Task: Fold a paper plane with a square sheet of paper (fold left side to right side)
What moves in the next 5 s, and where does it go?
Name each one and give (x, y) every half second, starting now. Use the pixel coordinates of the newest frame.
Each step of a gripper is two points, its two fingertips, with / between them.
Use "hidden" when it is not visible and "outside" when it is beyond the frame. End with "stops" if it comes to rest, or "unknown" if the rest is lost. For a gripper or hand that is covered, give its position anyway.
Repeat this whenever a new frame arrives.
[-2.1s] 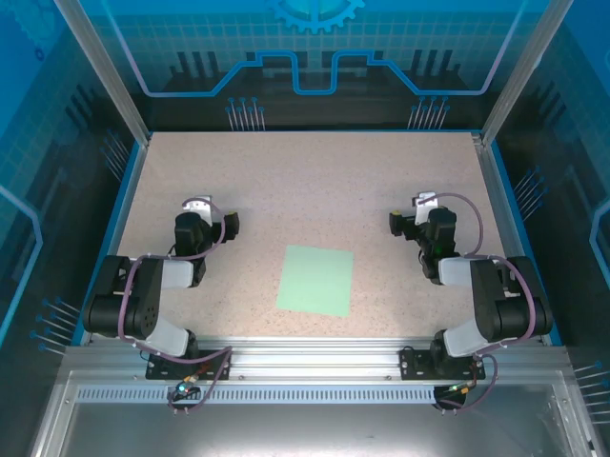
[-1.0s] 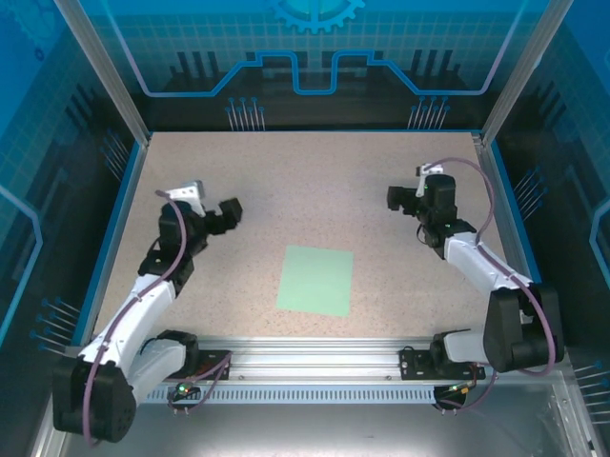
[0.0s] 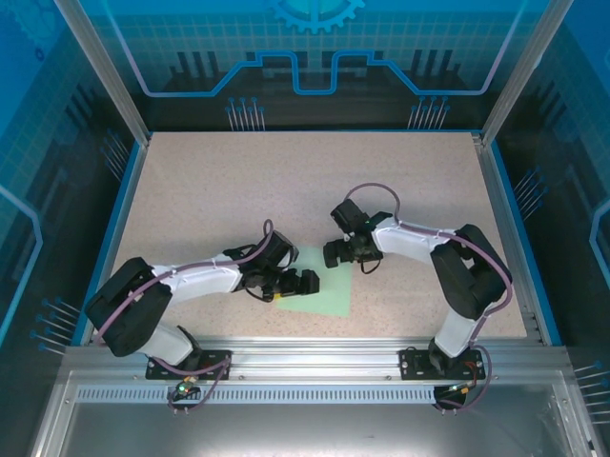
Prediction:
light green paper sheet: (315, 280) (316, 280) (313, 278) (326, 263) (339, 248) (339, 242) (339, 237) (336, 233) (327, 238) stops
robot's left gripper: (287, 294)/(315, 290) (289, 294)/(317, 291) (289, 294)/(318, 290) (282, 277)/(310, 272) (257, 244)/(280, 241) (279, 218)/(294, 231) (303, 220)/(305, 235) (308, 236)/(308, 236) (300, 254)/(301, 254) (300, 236)/(300, 235) (300, 238)/(300, 238)
robot's right gripper: (333, 260)/(364, 255) (323, 269)/(353, 263) (322, 275)/(340, 271) (327, 275)/(332, 275) (345, 245)/(348, 245) (354, 235)/(355, 232) (358, 240)/(358, 236) (357, 230)/(367, 220) (367, 235)/(396, 234) (356, 235)/(366, 237) (339, 239)/(347, 241)

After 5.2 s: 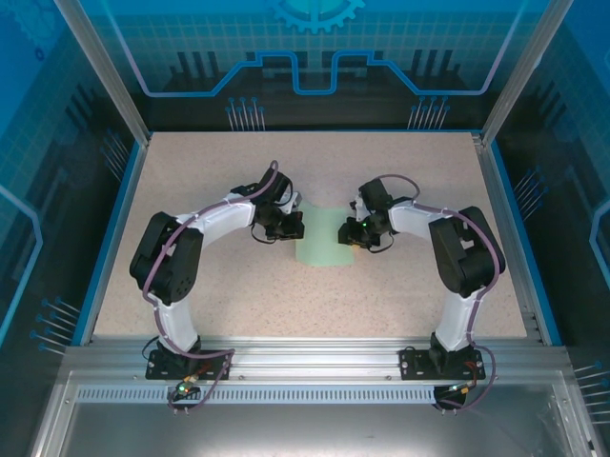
robot's left gripper: (301, 237)/(301, 237) (301, 236)/(310, 235) (314, 234)/(328, 230) (322, 238)/(332, 234) (323, 237)/(332, 234) (318, 235)/(331, 231) (309, 234)/(324, 230) (311, 236)/(324, 232) (313, 240)/(326, 236) stops
robot's right gripper: (340, 242)/(348, 244) (340, 243)/(348, 244) (339, 243)/(347, 245) (343, 233)/(350, 237) (334, 226)/(340, 230) (337, 231)/(337, 231) (343, 231)/(343, 231) (348, 237)/(348, 237) (349, 238)/(349, 238) (354, 233)/(361, 236) (365, 238)/(372, 241)

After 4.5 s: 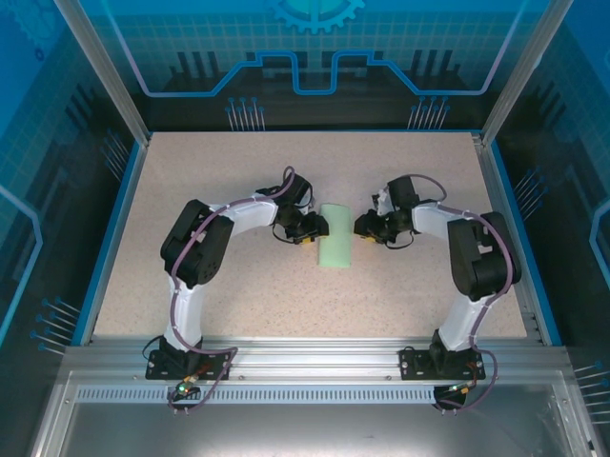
robot's left gripper: (313, 240)/(325, 236) (313, 241)/(325, 237) (313, 241)/(325, 237) (313, 241)/(326, 238) (313, 241)/(326, 238) (313, 241)/(326, 238) (313, 241)/(326, 238) (313, 241)/(326, 238) (313, 241)/(326, 238) (312, 229)/(326, 226) (329, 240)/(339, 238)
robot's right gripper: (354, 232)/(361, 236) (365, 238)/(372, 241) (365, 237)/(373, 240) (365, 237)/(373, 241) (364, 237)/(372, 241) (364, 239)/(372, 243) (361, 238)/(363, 239) (346, 242)/(347, 243) stops

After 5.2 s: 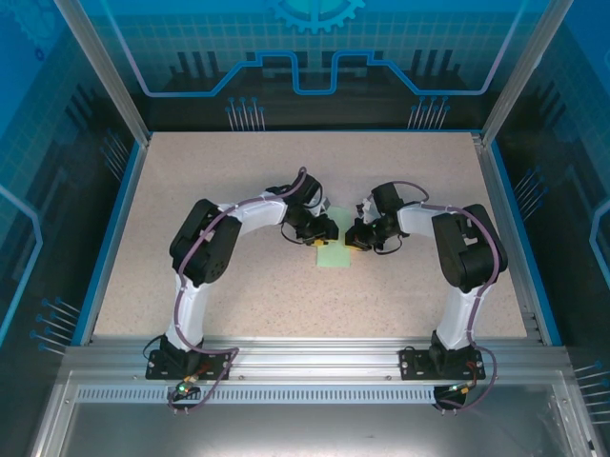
robot's left gripper: (326, 243)/(335, 241) (319, 244)/(328, 242) (311, 236)/(319, 233) (329, 234)/(336, 232) (326, 235)/(333, 232) (316, 230)/(324, 228) (319, 222)/(327, 220) (325, 235)/(333, 233) stops
robot's right gripper: (346, 246)/(346, 246) (346, 246)/(346, 246) (346, 246)/(346, 246) (346, 246)/(346, 246) (346, 246)/(347, 246) (346, 246)/(347, 246) (346, 246)/(347, 246) (346, 246)/(347, 246) (346, 227)/(347, 227) (342, 229)/(342, 230) (343, 230)/(343, 230)

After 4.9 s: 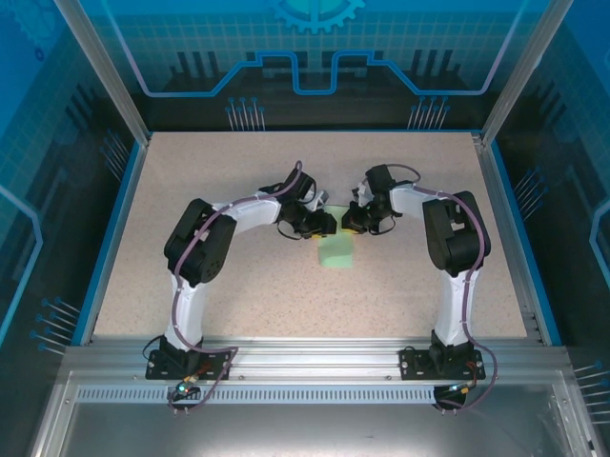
robot's left gripper: (326, 236)/(335, 234) (330, 243)/(338, 242) (329, 251)/(337, 250) (328, 263)/(336, 265) (324, 273)/(332, 275) (332, 240)/(341, 241) (330, 246)/(339, 246) (330, 246)/(339, 246) (329, 246)/(339, 246) (330, 240)/(341, 240) (329, 237)/(341, 236)
robot's right gripper: (343, 230)/(343, 230) (343, 230)/(343, 230) (343, 230)/(343, 230) (343, 231)/(343, 231) (342, 231)/(343, 231) (342, 231)/(343, 231) (341, 227)/(345, 228) (351, 254)/(352, 254) (349, 263)/(350, 263) stops

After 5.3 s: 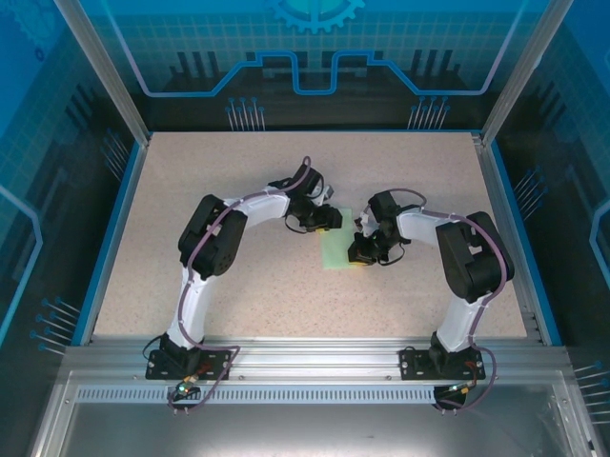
robot's left gripper: (327, 229)/(338, 227) (326, 220)/(337, 217) (319, 205)/(330, 202) (303, 203)/(315, 200) (315, 249)/(327, 249) (323, 255)/(336, 254) stops
robot's right gripper: (350, 263)/(351, 263) (350, 262)/(351, 263) (350, 262)/(351, 262) (348, 246)/(358, 248) (349, 237)/(360, 240) (348, 232)/(360, 236) (349, 238)/(362, 241) (345, 224)/(358, 227) (342, 217)/(355, 221) (342, 217)/(356, 221) (339, 217)/(350, 220)

